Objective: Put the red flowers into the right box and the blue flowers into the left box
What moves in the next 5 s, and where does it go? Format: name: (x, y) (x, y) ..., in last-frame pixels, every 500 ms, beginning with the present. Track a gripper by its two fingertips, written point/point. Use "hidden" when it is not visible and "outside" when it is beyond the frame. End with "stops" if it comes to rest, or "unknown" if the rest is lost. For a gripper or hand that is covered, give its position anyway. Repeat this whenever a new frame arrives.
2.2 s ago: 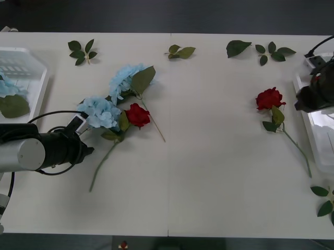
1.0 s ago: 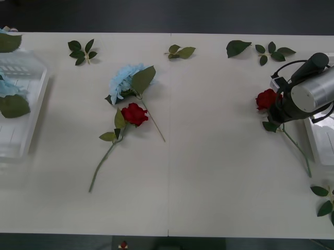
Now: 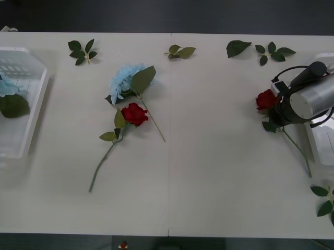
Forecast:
red rose: (279, 123) (277, 127) (273, 114) hidden hidden hidden hidden hidden hidden hidden hidden
red rose: (121, 136) (121, 136) (121, 136) (121, 136) (121, 136) (121, 136) (121, 136) (121, 136) (120, 135) (114, 130) (101, 114)
robot's left gripper: outside outside (3, 106)/outside (96, 112)/(71, 103) (120, 127)/(96, 115) (122, 107)/(96, 101) (132, 121)/(108, 110) (125, 138)/(103, 125) (126, 133)/(115, 127) (123, 125)/(123, 125) (106, 114)/(106, 114)
robot's right gripper: (272, 121)/(286, 117) (277, 119)/(277, 119) (295, 78)/(295, 78) outside outside outside outside (289, 65)/(306, 58) (249, 99)/(260, 87) (234, 108)/(241, 88) (254, 99)/(256, 78)

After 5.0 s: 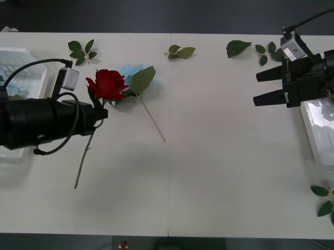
red rose: (101, 114) (129, 87) (144, 82) (159, 76) (176, 73) (189, 77) (193, 78) (198, 78) (243, 74) (299, 73) (313, 83)
robot's left gripper: (106, 114)/(106, 114) (134, 89)/(134, 89) (173, 64)/(172, 64) (177, 65)/(177, 65) (185, 71)/(184, 71) (202, 78)/(201, 78) (202, 78)/(202, 78) (185, 84)/(175, 91) (114, 115)/(102, 114) (118, 95)/(99, 101) (151, 104)/(128, 111)
robot's right gripper: (254, 99)/(256, 78) (253, 100)/(255, 80) (238, 138)/(238, 121) (206, 138)/(210, 122) (177, 138)/(185, 120) (175, 124)/(176, 122) (175, 123)/(176, 123) (180, 122)/(180, 121) (229, 124)/(229, 124) (333, 102)/outside outside

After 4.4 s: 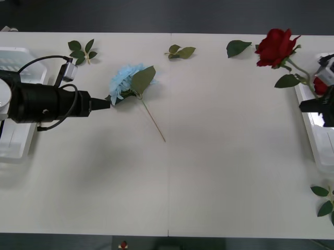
red rose: (295, 70) (309, 80) (323, 90) (327, 93) stops
robot's left gripper: (109, 104)/(92, 105) (146, 99)/(124, 109) (149, 97)/(125, 107) (146, 94)/(123, 103) (144, 101)/(131, 106) (143, 105)/(143, 106) (148, 99)/(131, 106) (155, 94)/(132, 104) (148, 97)/(134, 103) (140, 102)/(140, 102) (141, 104)/(141, 104)
robot's right gripper: (304, 106)/(304, 106) outside outside outside (324, 103)/outside (269, 107)/(273, 83) (248, 118)/(246, 92) (217, 118)/(215, 92) (217, 125)/(217, 101) stops

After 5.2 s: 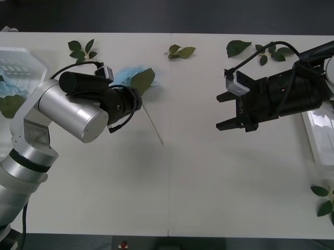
blue hydrangea: (135, 95) (135, 95) (135, 95) (134, 94) (134, 94) (134, 94) (134, 94) (134, 94) (136, 95) (130, 89) (99, 70)
robot's left gripper: (132, 103)/(132, 103) (142, 97)/(122, 107) (147, 96)/(124, 107) (138, 104)/(130, 108) (138, 107)/(137, 108) (147, 95)/(124, 104) (157, 95)/(133, 104) (157, 98)/(136, 106) (142, 102)/(141, 102) (144, 102)/(144, 102) (112, 93)/(112, 93)

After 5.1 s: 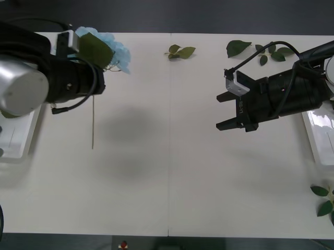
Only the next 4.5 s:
blue hydrangea: (93, 67) (21, 35) hidden hidden hidden (45, 117) (46, 119) stops
robot's left gripper: (97, 84)/(96, 84) outside outside outside outside outside (72, 89)/(64, 84) (128, 122)/(114, 108) (132, 132)/(118, 116) (135, 127)/(120, 111)

